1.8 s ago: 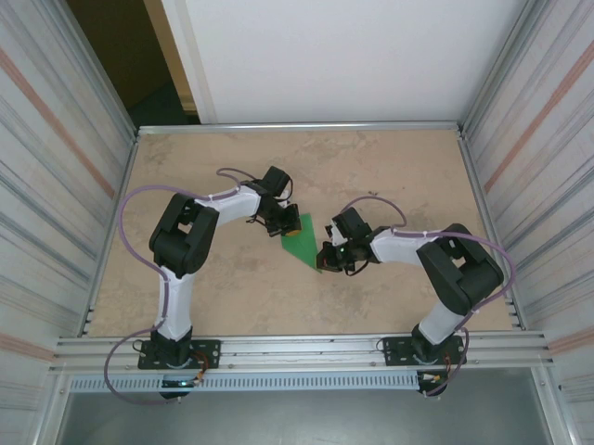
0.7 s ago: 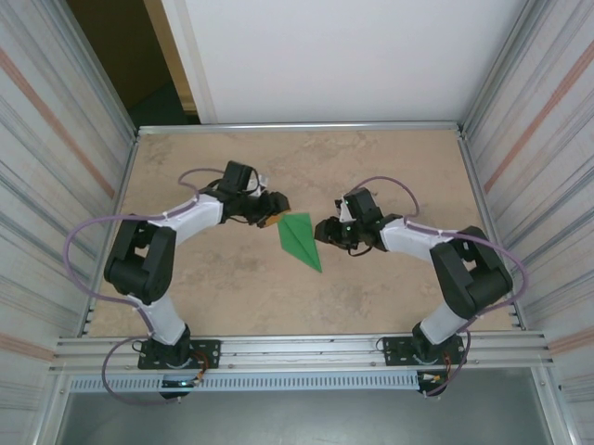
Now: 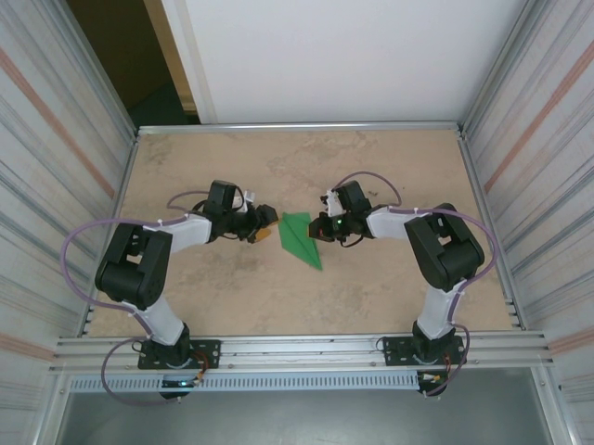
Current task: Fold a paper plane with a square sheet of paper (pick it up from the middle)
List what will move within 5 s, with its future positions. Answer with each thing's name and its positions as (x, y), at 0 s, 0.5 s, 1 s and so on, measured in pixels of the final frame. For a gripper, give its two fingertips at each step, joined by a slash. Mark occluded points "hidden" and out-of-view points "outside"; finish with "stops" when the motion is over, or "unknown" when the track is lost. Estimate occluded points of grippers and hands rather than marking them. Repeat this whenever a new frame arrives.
green folded paper: (299, 236) (303, 213) (304, 198) (305, 192) (310, 190) (311, 191) (301, 188) (283, 184) (285, 199) (289, 212) (290, 220)
robot's left gripper: (271, 231)/(280, 221) (275, 212)/(283, 203) (301, 207)/(307, 203) (309, 205)/(312, 203) (310, 203)/(312, 202) (311, 201)/(312, 201) (298, 202)/(299, 202) (287, 206)/(290, 207) (281, 222)/(283, 224) (282, 226)/(286, 231) (308, 236)/(319, 243)
robot's right gripper: (307, 233)/(308, 234) (312, 203)/(312, 203) (315, 191)/(315, 191) (315, 189)/(315, 189) (317, 187)/(318, 187) (318, 187)/(320, 190) (345, 194)/(358, 202) (364, 203)/(381, 212) (372, 212)/(389, 222) (372, 213)/(388, 223) (368, 215)/(385, 226)

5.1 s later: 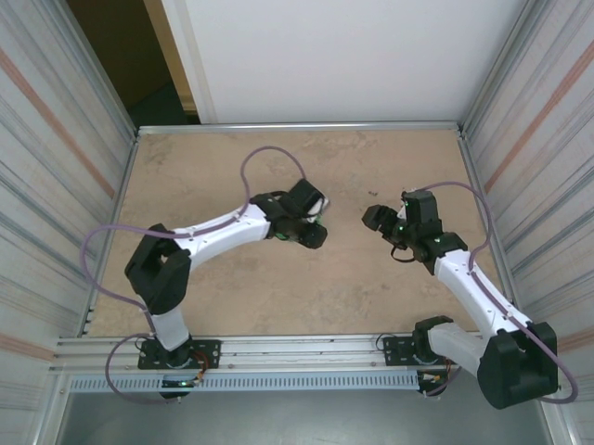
green folded paper: (291, 221) (293, 222) (297, 224) (302, 230) (308, 237) (309, 237) (309, 237) (312, 235) (315, 232) (318, 229) (326, 224)
robot's left gripper: (306, 231)/(319, 238) (272, 218)/(287, 217) (274, 222)/(288, 219) (286, 238)/(297, 232) (290, 244)/(298, 237) (291, 245)/(299, 237) (291, 246)/(299, 237) (291, 246)/(298, 237) (291, 246)/(299, 236) (289, 233)/(301, 227) (298, 233)/(316, 241)
robot's right gripper: (367, 216)/(383, 227) (357, 220)/(374, 231) (351, 223)/(368, 234) (323, 238)/(338, 249) (312, 242)/(323, 252) (311, 244)/(321, 255) (310, 244)/(317, 252) (313, 245)/(317, 250) (314, 244)/(315, 245) (324, 239)/(324, 239) (331, 234)/(331, 234)

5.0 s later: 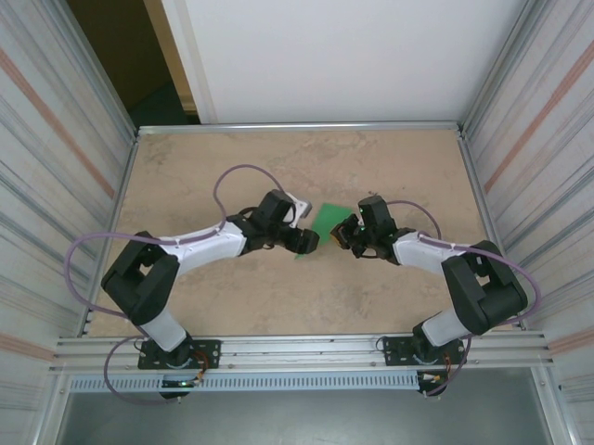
green folded paper: (326, 224) (328, 227) (329, 226) (332, 232) (335, 237) (338, 242) (337, 242) stops
robot's left gripper: (299, 233)/(316, 242) (310, 240)/(320, 254) (317, 243)/(322, 254) (319, 242)/(322, 247) (320, 249)/(320, 249) (325, 254)/(325, 254) (326, 257)/(326, 257) (327, 250)/(327, 250) stops
robot's right gripper: (331, 234)/(331, 234) (332, 234)/(332, 234) (330, 232)/(330, 232) (329, 232)/(331, 235) (336, 226)/(346, 242) (352, 231)/(364, 248) (356, 236)/(369, 252) (357, 238)/(371, 253) (345, 243)/(360, 254) (335, 240)/(349, 249) (333, 238)/(347, 248)

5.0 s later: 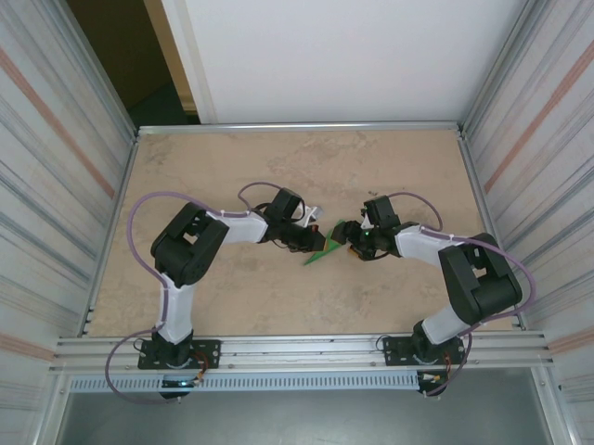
robot's left gripper: (327, 250)/(327, 250) (326, 250)/(326, 250) (323, 252)/(325, 252) (315, 254)/(320, 254) (311, 257)/(318, 258) stops
robot's right gripper: (333, 238)/(347, 248) (333, 239)/(347, 249) (333, 241)/(347, 250) (333, 241)/(347, 250) (333, 241)/(347, 250) (334, 242)/(347, 251) (334, 243)/(348, 251) (335, 244)/(348, 251) (332, 240)/(349, 249) (324, 237)/(332, 241) (323, 241)/(328, 243)

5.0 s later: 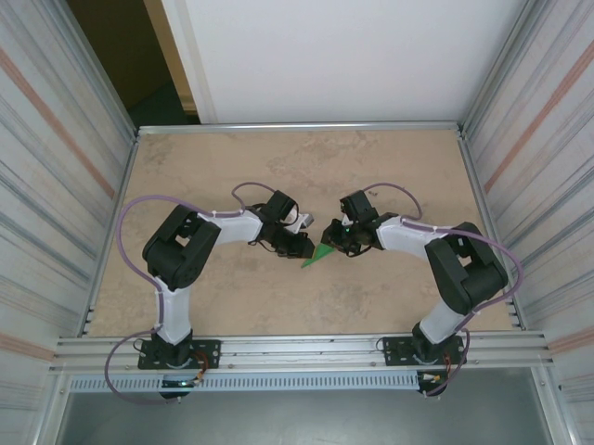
robot's left gripper: (311, 258)/(313, 258) (311, 258)/(313, 258) (311, 258)/(313, 258) (311, 258)/(313, 258) (309, 255)/(313, 255) (316, 247)/(318, 247) (323, 250)/(323, 250) (321, 254)/(321, 254) (316, 257)/(316, 257) (304, 266)/(304, 266) (297, 262)/(297, 262)

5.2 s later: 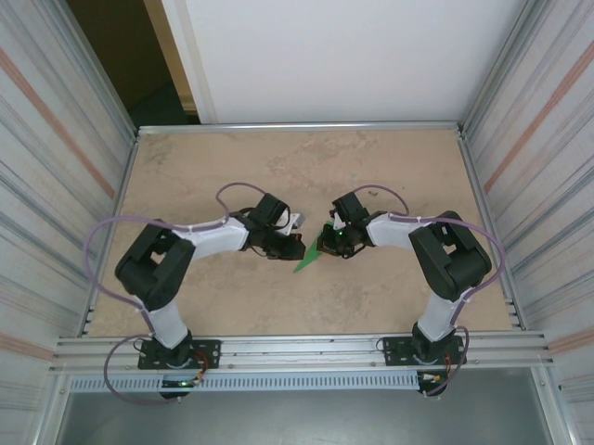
robot's left gripper: (305, 257)/(305, 257) (310, 261)/(310, 261) (310, 261)/(310, 261) (316, 255)/(316, 255) (318, 250)/(319, 250) (318, 250)/(318, 250) (318, 248)/(318, 248) (317, 241)/(320, 240) (261, 225)/(279, 219) (241, 230)/(265, 224) (240, 232)/(264, 225)
robot's right gripper: (318, 249)/(319, 249) (320, 248)/(322, 249) (331, 240)/(332, 240) (331, 240)/(331, 241) (330, 239)/(331, 239) (325, 240)/(326, 240) (345, 227)/(346, 227) (352, 206)/(357, 208) (329, 235)/(347, 242) (321, 241)/(335, 252) (329, 244)/(329, 244)

